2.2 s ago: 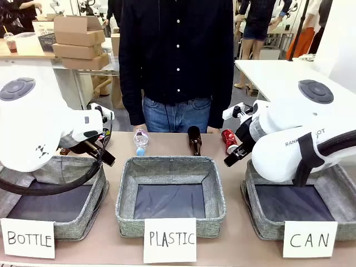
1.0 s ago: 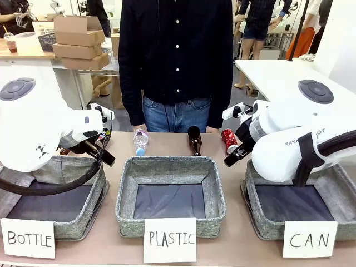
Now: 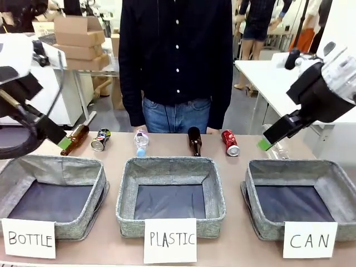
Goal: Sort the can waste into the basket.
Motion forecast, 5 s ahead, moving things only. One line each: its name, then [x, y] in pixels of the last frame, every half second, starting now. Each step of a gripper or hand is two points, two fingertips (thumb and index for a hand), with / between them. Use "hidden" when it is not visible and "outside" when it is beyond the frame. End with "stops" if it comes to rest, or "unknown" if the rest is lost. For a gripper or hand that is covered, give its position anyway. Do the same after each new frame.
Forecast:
dark brown glass bottle: [195, 142] [195, 142] [195, 141] [195, 141] [174, 121] [173, 28] [176, 9] [179, 12] [127, 83] [63, 171] [55, 200]
hand on the left: [145, 135]/[141, 141] [145, 135]/[141, 141] [145, 135]/[140, 141] [144, 135]/[139, 141] [144, 135]/[139, 141] [147, 132]/[142, 139] [157, 33]/[164, 51] [173, 7]/[184, 16] [128, 80]/[126, 84] [68, 171]/[49, 172] [92, 160]/[75, 162]
hand on the right: [207, 135]/[211, 141] [201, 125]/[204, 133] [194, 115]/[197, 125] [188, 126]/[199, 135] [169, 115]/[180, 126] [171, 25]/[172, 27] [182, 2]/[172, 8] [188, 2]/[178, 13] [196, 54]/[191, 61] [204, 118]/[207, 121] [203, 131]/[207, 135]
robot's left gripper: [65, 145]/[40, 127] [79, 149]/[60, 137] [17, 100]/[32, 122] [34, 86]/[42, 118] [9, 70]/[26, 107] [22, 78]/[30, 108] [69, 104]/[48, 107] [69, 110]/[48, 113] outside outside outside
robot's right gripper: [285, 135]/[262, 145] [267, 146]/[246, 145] [305, 136]/[307, 100] [324, 116]/[334, 76] [321, 121]/[331, 79] stops

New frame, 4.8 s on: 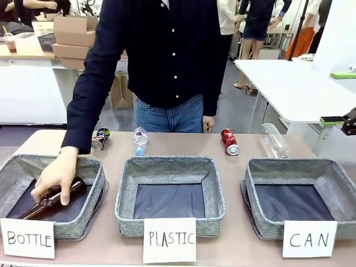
large clear plastic bottle: [275, 144] [275, 144] [275, 144] [275, 144] [275, 144] [275, 144] [267, 127] [197, 29] [176, 54] [161, 171] [167, 194]
hand on the left: [65, 204]/[37, 202] [132, 93]/[131, 102] [132, 132]/[128, 139] [137, 133]/[133, 139] [143, 134]/[138, 140] [147, 134]/[142, 140] [146, 133]/[142, 140] [145, 134]/[140, 140] [142, 133]/[137, 139] [138, 131]/[133, 137] [137, 130]/[133, 136]
hand on the right: [204, 131]/[209, 133] [200, 132]/[205, 137] [195, 131]/[200, 136] [213, 121]/[217, 128] [230, 112]/[234, 119] [252, 129]/[272, 132] [251, 123]/[278, 123] [187, 27]/[201, 29] [173, 48]/[182, 51] [166, 158]/[171, 165] [169, 159]/[173, 174]
robot's left gripper: outside outside outside outside [79, 90]/[58, 92] [105, 128]/[84, 126] [106, 133]/[85, 132] [109, 138]/[89, 137] [112, 137]/[93, 136] [113, 142]/[94, 141] [105, 143]/[102, 143]

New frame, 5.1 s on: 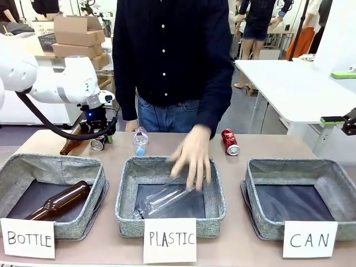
black and green can: [101, 139] [100, 139] [98, 128] [59, 145] [54, 149] [127, 120] [244, 150] [282, 167] [293, 175] [288, 180] [282, 211]
small plastic bottle with blue cap: [141, 141] [141, 141] [141, 141] [141, 141] [141, 141] [141, 141] [144, 141] [155, 88] [167, 14] stops
hand on the left: [137, 130]/[133, 136] [137, 132]/[133, 139] [132, 133]/[128, 139] [133, 134]/[129, 140] [137, 134]/[132, 140] [146, 108]/[141, 114] [151, 130]/[140, 133] [161, 86]/[152, 85] [175, 17]/[168, 9] stops
hand on the right: [169, 160]/[173, 176] [197, 132]/[204, 136] [195, 131]/[201, 136] [196, 132]/[201, 137] [196, 132]/[201, 138] [201, 133]/[205, 139] [202, 133]/[207, 139] outside outside outside outside
robot's left gripper: [106, 143]/[102, 143] [107, 143]/[101, 143] [103, 137]/[103, 137] [71, 152]/[71, 152] [66, 160]/[66, 160] [127, 136]/[127, 136] [271, 163]/[271, 163] [314, 188]/[314, 188] [307, 195]/[304, 180] [299, 198]/[296, 178] [295, 195]/[291, 174]
robot's right gripper: [322, 120]/[332, 78] [322, 120]/[332, 78] [322, 120]/[332, 78] [322, 120]/[332, 78] [322, 120]/[332, 78] [322, 120]/[332, 78] outside outside outside outside outside

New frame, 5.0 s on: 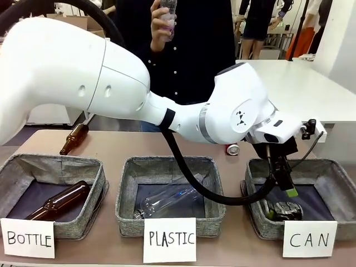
large clear plastic bottle: [170, 197] [170, 197] [170, 197] [170, 197] [171, 197] [175, 195] stops
black and green can: [282, 211] [292, 216] stops
small plastic bottle with blue cap: [167, 14] [168, 14] hidden [165, 21] [155, 79] [143, 199] stops
brown glass bottle: [75, 139] [75, 139] [75, 139] [75, 139] [75, 139] [75, 139] [75, 139] [75, 139] [75, 139] [85, 136] [101, 130]
hand on the left: [176, 17]/[169, 10] [176, 17]/[169, 10] outside [174, 23]/[165, 15] [166, 79]/[149, 76] [155, 181]/[140, 194] [151, 137]/[144, 143] [137, 133]/[133, 138] [137, 132]/[132, 138] [129, 130]/[119, 133] [110, 130]/[92, 129]
hand on the right: outside outside outside [203, 133]/[208, 139] [205, 134]/[209, 139] [205, 131]/[209, 134] [197, 132]/[202, 137] [193, 131]/[198, 137] [193, 131]/[198, 137] [196, 132]/[201, 138] [201, 132]/[206, 138]
robot's left gripper: [295, 195]/[291, 174] [274, 185]/[268, 166] [232, 101]/[215, 103] [113, 71]/[109, 92] [39, 50]/[55, 81] [55, 53]/[67, 83] stops
robot's right gripper: outside outside outside [331, 92]/[335, 47] [289, 101]/[289, 59] [299, 98]/[300, 56] [300, 100]/[299, 60] [271, 116]/[246, 108] [266, 117]/[242, 114] [249, 124]/[227, 122] [242, 134]/[223, 134]

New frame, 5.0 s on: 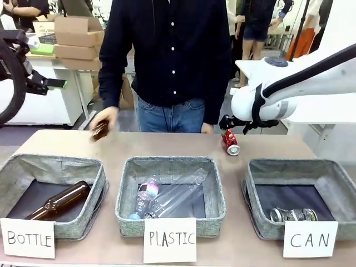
brown glass bottle: [101, 130] [150, 24] [103, 82] [32, 180] [37, 199] stops
red can: [230, 142] [230, 142] [232, 142] [233, 142] [235, 140] [251, 135] [301, 153] [306, 168] [286, 189] [283, 196] [283, 196]
hand on the left: [110, 130]/[92, 129] [158, 23]/[149, 22] [111, 79]/[96, 79] [41, 176]/[16, 178] [63, 176]/[40, 182] [130, 100]/[125, 109] [136, 132]/[131, 138] [134, 133]/[129, 140] [138, 133]/[133, 139] [147, 133]/[142, 139] [151, 132]/[146, 138]
hand on the right: [201, 132]/[206, 138] [201, 133]/[205, 138] [201, 132]/[205, 137] [201, 132]/[205, 135] [200, 131]/[205, 134] [197, 132]/[202, 137] [195, 132]/[200, 136] [196, 132]/[201, 137] [199, 132]/[204, 138] [212, 133]/[216, 139] [209, 133]/[213, 139]
robot's right gripper: [242, 134]/[223, 134] [238, 140]/[219, 140] [229, 145]/[225, 145] [230, 144]/[229, 144] [234, 143]/[226, 144] [244, 130]/[235, 131] [300, 159]/[293, 161] [307, 163]/[293, 168] [306, 163]/[293, 168] [308, 161]/[292, 166] [281, 131]/[271, 116]

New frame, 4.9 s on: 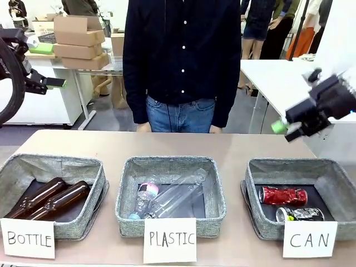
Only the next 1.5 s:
robot's right gripper: [288, 142]/[275, 132] [276, 88]/[287, 52] [271, 94]/[279, 58] [274, 93]/[282, 58]

